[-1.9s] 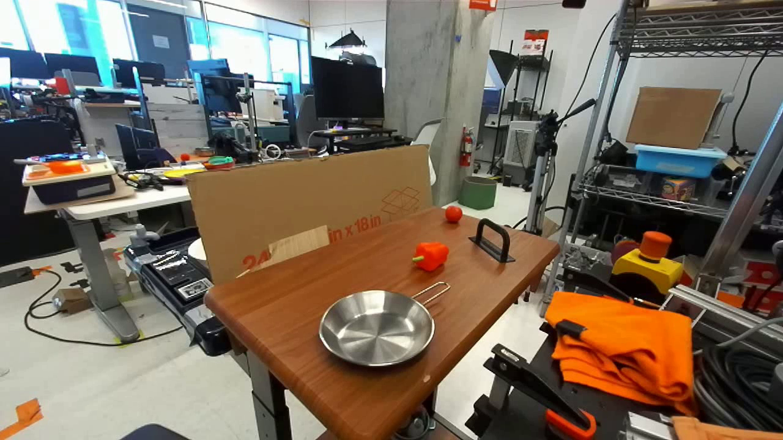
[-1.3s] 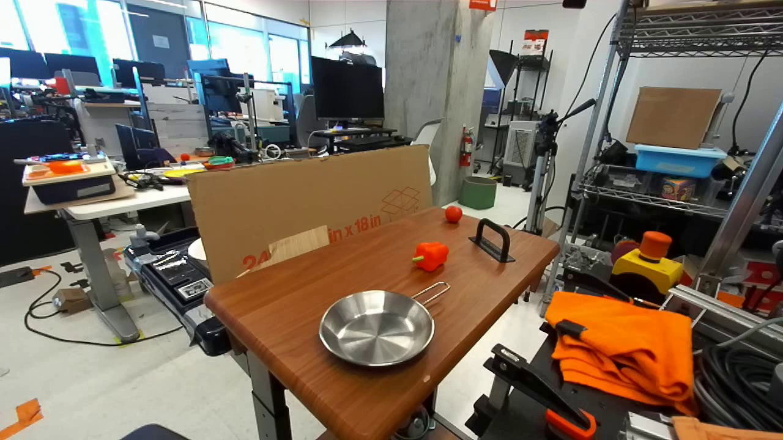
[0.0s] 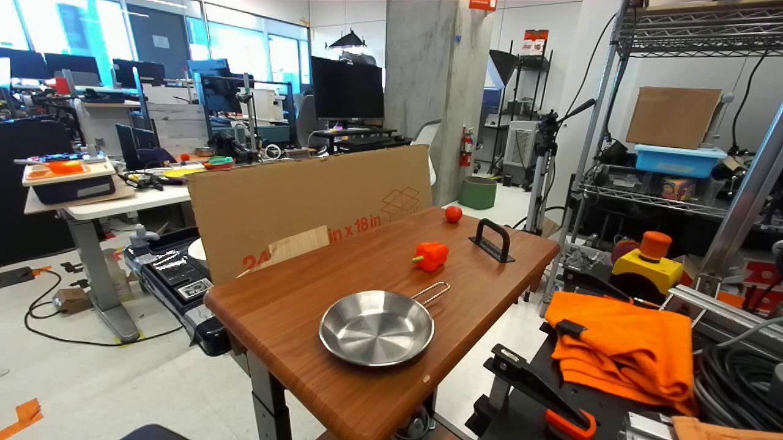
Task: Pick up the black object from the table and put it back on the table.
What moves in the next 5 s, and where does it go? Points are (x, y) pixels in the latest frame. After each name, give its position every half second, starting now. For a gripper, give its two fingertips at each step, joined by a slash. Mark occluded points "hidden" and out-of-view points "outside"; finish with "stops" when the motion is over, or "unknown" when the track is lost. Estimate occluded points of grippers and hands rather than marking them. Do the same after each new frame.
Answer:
gripper: outside outside outside outside (642, 5)/outside (643, 13)/(638, 7) outside outside outside stops

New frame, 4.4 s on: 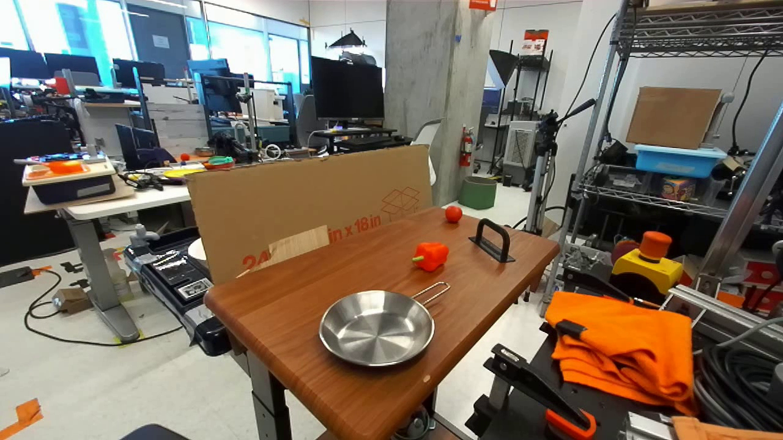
gripper: outside outside outside (597, 6)/outside (559, 46)/(546, 30) (534, 68)/(516, 57) (531, 79)/(506, 71) (527, 77)/(496, 70) (513, 91)/(488, 87) (514, 117)/(497, 116) (516, 133)/(502, 132)

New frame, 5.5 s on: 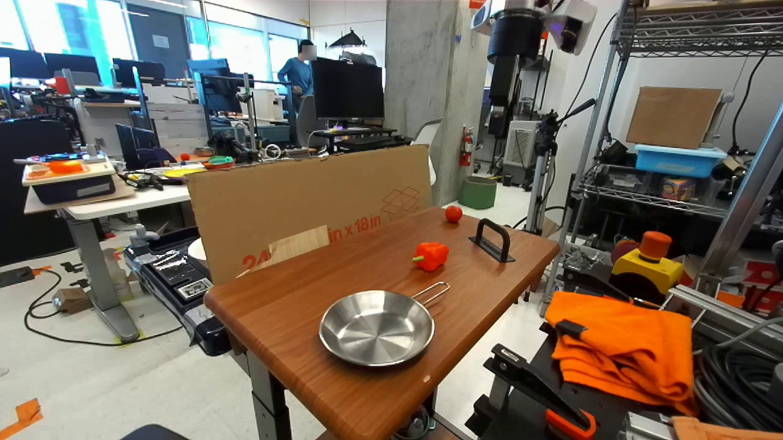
gripper: (501, 139)/(496, 136) (524, 146)/(504, 151) (530, 162)/(506, 169) (533, 171)/(510, 177) (532, 187)/(507, 191) (514, 181)/(489, 180) (495, 154)/(468, 145) (513, 161)/(482, 160) (519, 184)/(487, 186) (521, 198)/(490, 201) (530, 197)/(497, 205)

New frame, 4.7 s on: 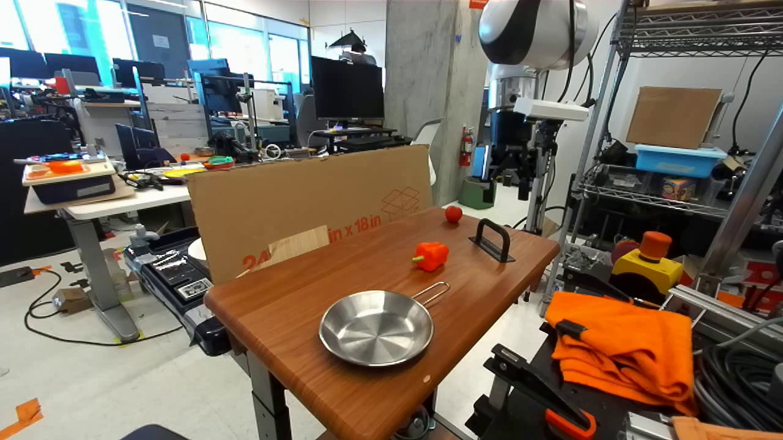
gripper: (522, 200)/(490, 203) (528, 197)/(495, 205) (519, 209)/(487, 219) (516, 219)/(487, 228) (511, 225)/(500, 228) (508, 225)/(502, 227) (516, 225)/(492, 231) (524, 224)/(492, 230) (532, 220)/(500, 224) (526, 217)/(496, 220) (525, 227)/(496, 231)

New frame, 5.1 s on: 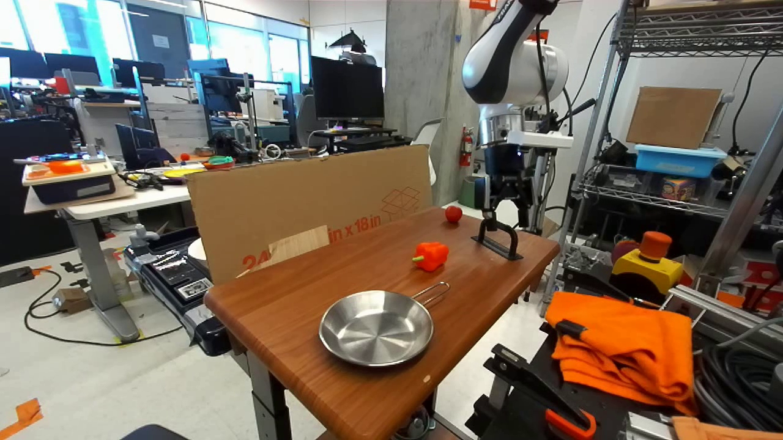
black handle with flat base: (497, 240) (497, 240) (500, 240) (496, 215) (489, 179) (483, 155) (488, 160) (484, 157) (467, 147) (451, 140) (450, 149)
gripper: (523, 227)/(494, 231) (515, 233)/(500, 236) (509, 238)/(504, 239) (506, 229)/(501, 229) (501, 172)/(497, 172) (496, 157)/(493, 156) (504, 162)/(502, 163) (503, 161)/(504, 163) (483, 148)/(486, 150) (466, 139)/(469, 142) (468, 150)/(472, 153)

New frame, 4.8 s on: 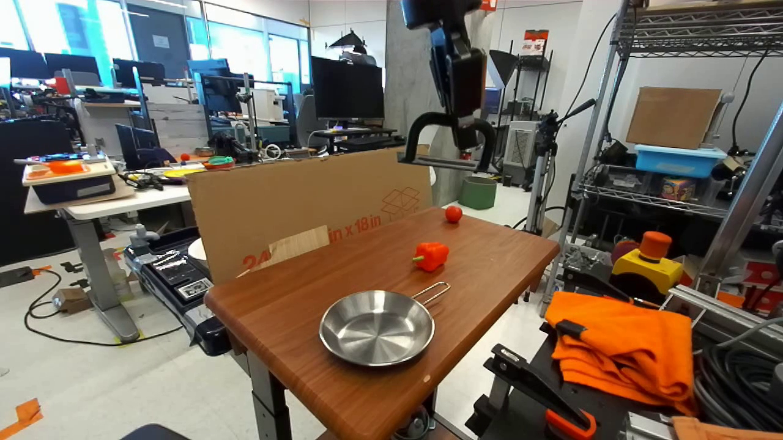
black handle with flat base: (448, 143) (452, 160) (439, 198) (424, 194) (410, 190) (387, 145) (380, 95) (396, 85) (415, 97) (431, 113) (445, 132)
gripper: (465, 144)/(468, 146) (468, 157)/(472, 160) (451, 191)/(454, 196) (430, 195)/(434, 200) (421, 191)/(426, 196) (406, 143)/(412, 148) (403, 95)/(407, 99) (427, 83)/(425, 85) (448, 103)/(444, 104) (444, 115)/(441, 113) (464, 137)/(462, 137)

